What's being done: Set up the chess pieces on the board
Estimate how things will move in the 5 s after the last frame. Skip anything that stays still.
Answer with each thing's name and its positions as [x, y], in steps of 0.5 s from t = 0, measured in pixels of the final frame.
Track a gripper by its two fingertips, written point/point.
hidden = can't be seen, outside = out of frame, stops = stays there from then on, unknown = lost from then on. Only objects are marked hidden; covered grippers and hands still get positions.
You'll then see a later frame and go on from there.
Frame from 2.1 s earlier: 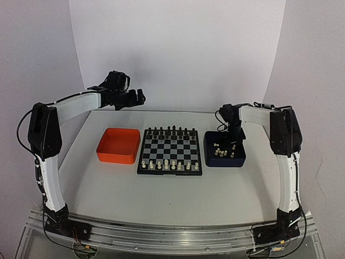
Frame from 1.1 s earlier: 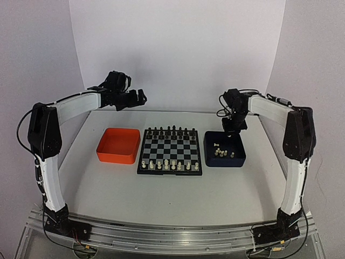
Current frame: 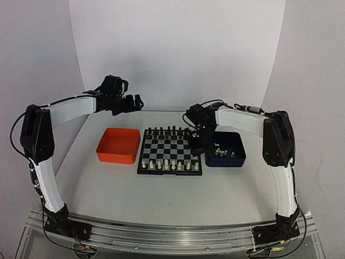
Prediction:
robot's left gripper: [125, 110]/[142, 105] [124, 112]/[142, 108] [124, 112]/[142, 108] [124, 112]/[142, 108] [126, 111]/[143, 107] [126, 107]/[143, 102] [127, 99]/[144, 95] [127, 100]/[144, 96] stops
robot's right gripper: [195, 156]/[195, 155] [194, 159]/[195, 159] [194, 160]/[195, 160] [192, 161]/[196, 160] [185, 148]/[196, 146] [211, 128]/[227, 126] [226, 144]/[235, 145] [224, 147]/[231, 148] [225, 150]/[228, 150] [225, 152]/[228, 152] [226, 152]/[226, 152]

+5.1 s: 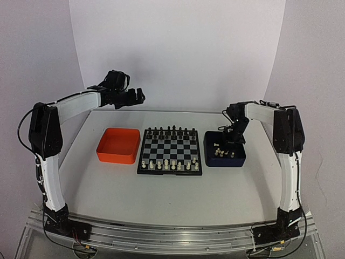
white pawn: [226, 153] [220, 141] [190, 144] [188, 155] [188, 159] stops
robot's left gripper: [127, 103]/[144, 99] [123, 108]/[140, 103] [118, 107]/[135, 103] [117, 109]/[135, 104] [116, 110]/[134, 106] [116, 110]/[134, 106] [116, 110]/[134, 107] [116, 110]/[134, 106] [119, 98]/[137, 94] [124, 97]/[142, 91] [123, 94]/[141, 87]
robot's right gripper: [227, 151]/[228, 151] [219, 134]/[220, 134] [188, 143]/[189, 143] [188, 154]/[189, 154] [187, 159]/[188, 159] [187, 161]/[189, 160] [186, 161]/[190, 159] [183, 147]/[192, 144] [211, 130]/[228, 127] [223, 143]/[237, 141] [228, 149]/[237, 149]

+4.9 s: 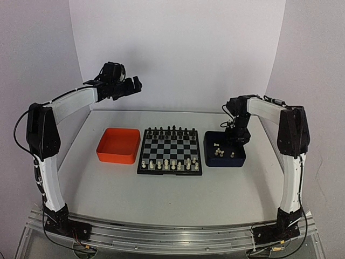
white pawn: [232, 155] [232, 155] [232, 155] [231, 153] [224, 143] [218, 133] [186, 139] [179, 153] [181, 158] stops
robot's left gripper: [124, 93]/[141, 86] [124, 95]/[140, 88] [126, 94]/[142, 87] [126, 95]/[143, 88] [126, 95]/[143, 88] [126, 107]/[143, 101] [122, 106]/[139, 100] [121, 109]/[138, 104] stops
robot's right gripper: [228, 147]/[239, 147] [229, 154]/[236, 153] [230, 154]/[235, 154] [232, 154]/[233, 154] [231, 148]/[232, 148] [219, 132]/[219, 132] [187, 140]/[187, 140] [180, 153]/[180, 152] [181, 156]/[182, 156] stops

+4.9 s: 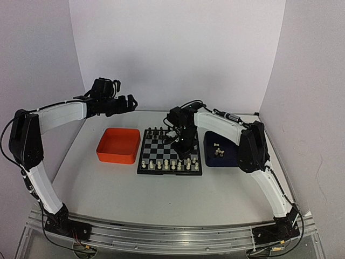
white pawn: [222, 154] [222, 154] [222, 154] [222, 154] [222, 154] [222, 154] [222, 154] [222, 154] [222, 154] [220, 155] [224, 146]
robot's left gripper: [119, 109]/[136, 105] [119, 110]/[136, 105] [119, 110]/[136, 105] [119, 109]/[136, 104] [119, 107]/[136, 102] [125, 94]/[141, 89] [125, 90]/[142, 84] [126, 92]/[142, 85] stops
robot's right gripper: [182, 159]/[182, 158] [182, 160]/[182, 160] [181, 161]/[183, 159] [180, 161]/[184, 158] [182, 135]/[194, 128] [217, 129]/[232, 126] [219, 146]/[230, 144] [221, 153]/[227, 152] [220, 153]/[224, 153] [221, 153]/[222, 153] [224, 143]/[225, 143]

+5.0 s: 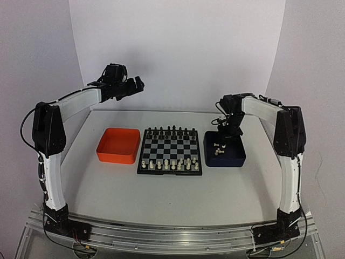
white pawn: [224, 146] [198, 138] [180, 140] [175, 153] [174, 157] [175, 159] stops
robot's left gripper: [127, 93]/[143, 86] [125, 102]/[141, 95] [120, 108]/[137, 102] [118, 109]/[135, 104] stops
robot's right gripper: [224, 144]/[225, 144] [213, 126]/[213, 126] [179, 139]/[180, 139] [175, 151]/[176, 151] [175, 156]/[175, 155] [175, 157]/[176, 157] [175, 159]/[176, 159] [174, 159]/[175, 159] [173, 160]/[176, 158] [172, 160]/[176, 158] [168, 146]/[179, 140]

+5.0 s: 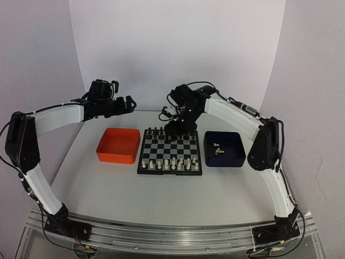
white pawn: [216, 153] [216, 153] [216, 153] [216, 153] [216, 153] [216, 153] [216, 153] [215, 151] [216, 146] [215, 138] [183, 132]
robot's left gripper: [118, 110]/[135, 105] [121, 99]/[138, 92] [125, 92]/[141, 85] [124, 94]/[141, 87] [124, 94]/[141, 87] [125, 94]/[141, 87] [125, 96]/[141, 88] [125, 96]/[142, 89] [126, 97]/[142, 89] [126, 99]/[142, 91] [119, 106]/[135, 99]
robot's right gripper: [168, 141]/[181, 135] [210, 123]/[225, 120] [217, 139]/[227, 137] [214, 147]/[220, 147] [215, 150]/[219, 150] [214, 151]/[217, 151] [215, 151]/[216, 151] [215, 149]/[216, 149] [216, 142]/[217, 142] [218, 134]/[219, 134] [182, 130]/[183, 130]

